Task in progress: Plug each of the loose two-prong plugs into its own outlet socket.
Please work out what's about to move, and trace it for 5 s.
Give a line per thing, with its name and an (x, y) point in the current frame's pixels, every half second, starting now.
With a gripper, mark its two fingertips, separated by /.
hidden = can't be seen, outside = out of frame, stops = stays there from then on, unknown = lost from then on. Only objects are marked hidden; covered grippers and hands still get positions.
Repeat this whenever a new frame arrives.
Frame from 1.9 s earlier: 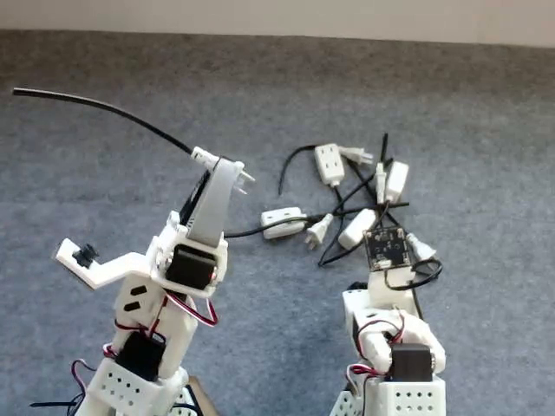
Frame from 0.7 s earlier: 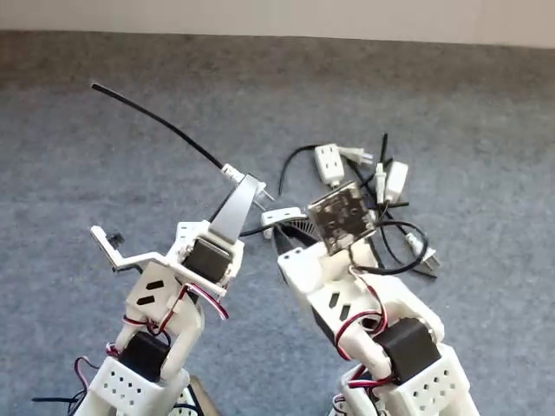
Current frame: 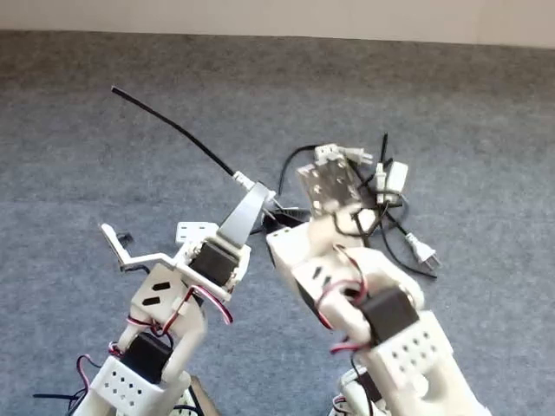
white two-prong plug with black cord: (255, 189) (243, 184) (238, 183) (241, 185) (243, 186) (208, 170) (185, 167) (182, 173) hidden hidden hidden
left gripper: (262, 185)/(251, 190) (250, 179)/(240, 185) (247, 177)/(238, 184) (252, 180)/(241, 186) (252, 182)/(242, 188) (215, 166)/(205, 172) (192, 163)/(182, 170) (187, 181)/(177, 187) (184, 206)/(172, 207) (186, 216)/(172, 215) (187, 219)/(173, 216)
right gripper: (265, 217)/(277, 211) (258, 204)/(272, 199) (267, 175)/(281, 172) (293, 172)/(307, 171) (397, 184)/(411, 185) (412, 240)/(426, 242) (398, 271)/(412, 273) (396, 277)/(410, 279) stops

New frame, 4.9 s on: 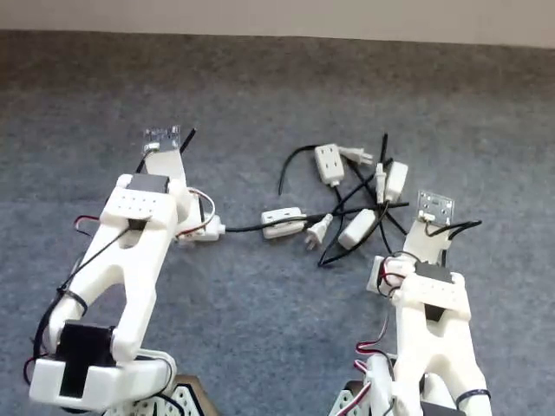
white two-prong plug with black cord: hidden hidden (186, 211) (186, 212) hidden hidden hidden hidden hidden (194, 163) hidden
white outlet socket with black cord: (200, 228) (200, 222) (200, 222) (200, 222) (200, 223) (200, 224) (200, 224) (200, 224) (212, 195) (214, 185) (219, 184)
left gripper: (188, 220)/(174, 218) (183, 213)/(169, 211) (193, 211)/(178, 208) (193, 211)/(178, 209) (193, 213)/(177, 210) (198, 218)/(177, 207) (206, 223)/(178, 201) (189, 237)/(189, 202) (195, 204)/(197, 177) (197, 176)/(190, 162) (209, 171)/(197, 167)

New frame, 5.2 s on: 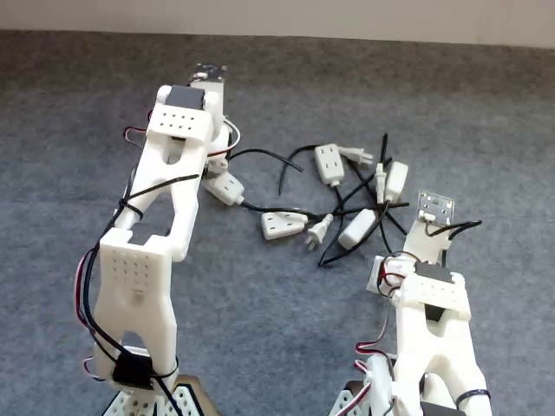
white outlet socket with black cord: (223, 185) (225, 187) (226, 188) (226, 186) (223, 176) (209, 134) (200, 103) (196, 100) (193, 90) stops
white outlet socket with black cord: (284, 223) (284, 223) (284, 223) (284, 223) (284, 223) (284, 223) (284, 223) (284, 223) (284, 223) (282, 221) (267, 213)
left gripper: (217, 176)/(204, 172) (228, 191)/(206, 179) (238, 200)/(209, 186) (241, 188)/(213, 194) (239, 181)/(215, 187) (221, 132)/(200, 140) (215, 98)/(190, 109) (245, 135)/(204, 134) (282, 205)/(245, 180) (281, 239)/(280, 207) (271, 225)/(270, 199)

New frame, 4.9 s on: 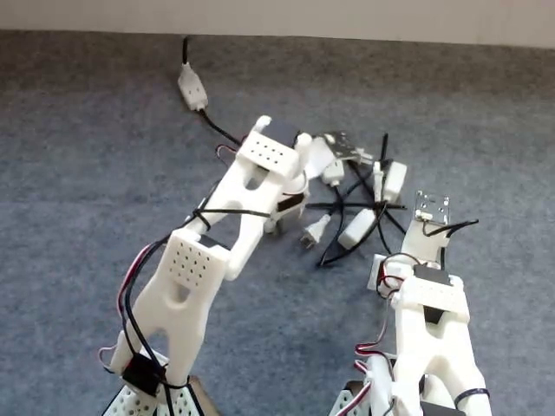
white outlet socket with black cord: (274, 215) (236, 204) (199, 192) (161, 181) (161, 181) (161, 181) (161, 181) (161, 181) hidden hidden (161, 181)
white two-prong plug with black cord: (316, 231) (313, 231) (310, 232) (308, 232) (308, 232) (308, 232) (310, 231) hidden hidden (181, 101) (108, 119)
white two-prong plug with curved black cord: (355, 155) (353, 153) (351, 151) (349, 148) (349, 148) hidden (349, 148) (354, 127) stops
left gripper: (277, 230)/(278, 202) (251, 208)/(236, 186) (225, 186)/(194, 170) (199, 164)/(152, 154) (306, 224)/(283, 199) (322, 243)/(299, 222) (317, 235)/(304, 224) (314, 166)/(300, 158) (277, 115)/(260, 113) (196, 106)/(175, 108) (115, 107)/(95, 119)

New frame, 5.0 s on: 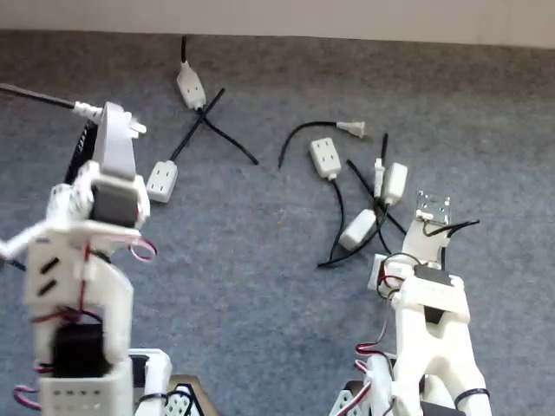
white two-prong plug with black cord: (108, 119) (87, 143) (114, 156) (142, 163) (167, 170) (183, 175) (165, 174) (168, 173) (169, 172) (179, 173) (175, 176)
left gripper: (115, 107)/(95, 119) (97, 135)/(75, 147) (117, 147)/(102, 159) (142, 154)/(134, 166) (165, 161)/(164, 171) (180, 166)/(185, 175) (166, 164)/(172, 173) (167, 164)/(173, 173) (167, 163)/(173, 173) (173, 165)/(179, 175) (169, 166)/(169, 177)
right gripper: (396, 277)/(410, 279) (396, 277)/(410, 279) (378, 277)/(391, 278) (328, 252)/(342, 249) (272, 220)/(285, 214) (222, 188)/(234, 180) (199, 160)/(212, 153) (199, 157)/(212, 150) (198, 153)/(211, 146) (234, 147)/(248, 142) (308, 181)/(327, 174)

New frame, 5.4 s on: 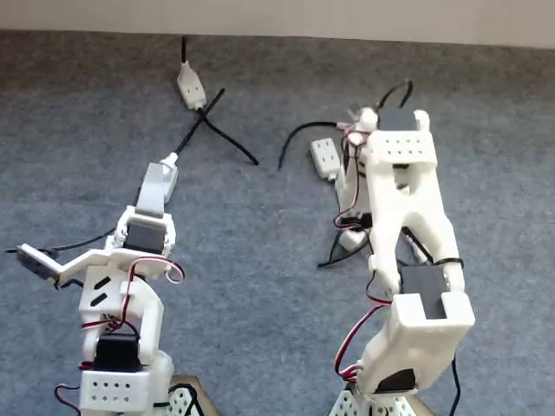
white two-prong plug with black cord: (160, 175) (152, 134) (161, 140) (195, 203) (199, 206) (200, 205) (199, 202) (199, 200) (199, 198) (200, 198) (197, 201)
left gripper: (156, 165)/(151, 177) (150, 119)/(142, 132) (149, 115)/(135, 127) (167, 156)/(145, 163) (196, 176)/(169, 175) (219, 205)/(187, 201) (217, 199)/(187, 199) (212, 194)/(185, 199) (209, 191)/(183, 197) (210, 191)/(186, 194) (206, 198)/(185, 198)
right gripper: (357, 227)/(383, 218) (351, 259)/(382, 246) (349, 271)/(382, 257) stops

